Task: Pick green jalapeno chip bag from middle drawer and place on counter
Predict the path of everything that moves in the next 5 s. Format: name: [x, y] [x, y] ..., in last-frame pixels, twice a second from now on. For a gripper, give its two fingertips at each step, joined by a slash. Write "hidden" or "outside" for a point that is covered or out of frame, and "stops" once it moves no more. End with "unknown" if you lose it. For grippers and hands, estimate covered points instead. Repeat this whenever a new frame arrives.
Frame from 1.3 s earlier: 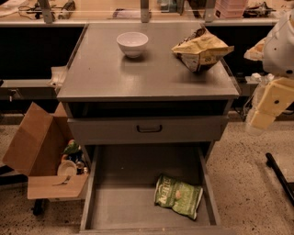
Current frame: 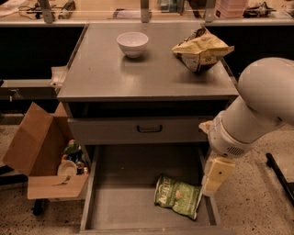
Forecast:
green jalapeno chip bag: [178, 196] [178, 196] [178, 196] [178, 196] [178, 196] [179, 197] [180, 202] [181, 206] [181, 206] [180, 194] [182, 179]
robot gripper: [200, 126]/[207, 193] [196, 133]/[203, 198] [188, 155]/[192, 213] [181, 165]/[181, 215] [175, 170]/[173, 213] [171, 175]/[169, 209] [171, 183]/[169, 204] [171, 190]/[169, 199] [171, 191]/[170, 195] [173, 180]/[173, 184] [180, 165]/[180, 170]

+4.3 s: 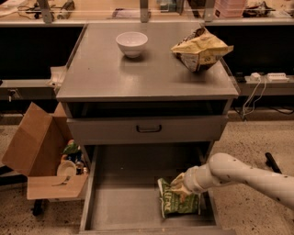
green jalapeno chip bag: [179, 199] [182, 184] [181, 177] [175, 171] [163, 152] [154, 134] [151, 125] [135, 96] [124, 72] [122, 71] [121, 72]
robot gripper: [171, 185]/[171, 189] [178, 170]/[178, 175] [178, 164]/[178, 169] [172, 158]/[172, 163] [160, 136]/[161, 142] [150, 117]/[153, 124] [147, 108]/[148, 114] [131, 74]/[131, 81] [117, 48]/[117, 55] stops

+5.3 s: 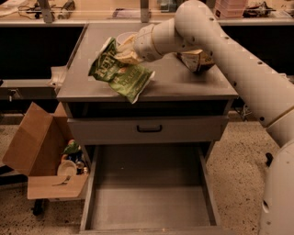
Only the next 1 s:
green jalapeno chip bag: [121, 72] [120, 76] [117, 85]
robot gripper: [116, 50]/[115, 56] [118, 45]/[115, 62] [122, 30]/[118, 78]

